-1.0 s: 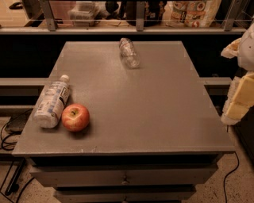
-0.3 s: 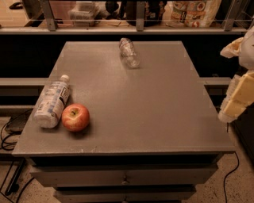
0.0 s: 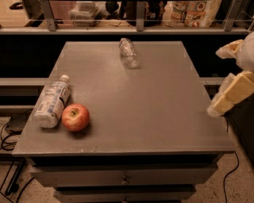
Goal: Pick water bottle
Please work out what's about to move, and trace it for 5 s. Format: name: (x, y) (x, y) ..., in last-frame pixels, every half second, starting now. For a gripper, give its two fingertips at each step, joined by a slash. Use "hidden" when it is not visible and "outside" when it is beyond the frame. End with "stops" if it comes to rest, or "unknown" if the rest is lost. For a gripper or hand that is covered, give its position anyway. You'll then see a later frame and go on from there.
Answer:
clear plastic water bottle: (129, 53) (129, 53) (129, 53) (129, 53) (129, 53) (129, 53) (129, 53) (129, 53) (129, 53) (127, 51) (125, 42)
robot gripper: (212, 113)/(217, 53) (178, 94)/(196, 39) (163, 87)/(184, 35) (149, 83)/(171, 37) (128, 76)/(153, 38) (120, 68)/(146, 39) (116, 63)/(143, 39) (115, 62)/(141, 42) (116, 63)/(140, 46) (119, 62)/(133, 49) (121, 54)/(130, 42)

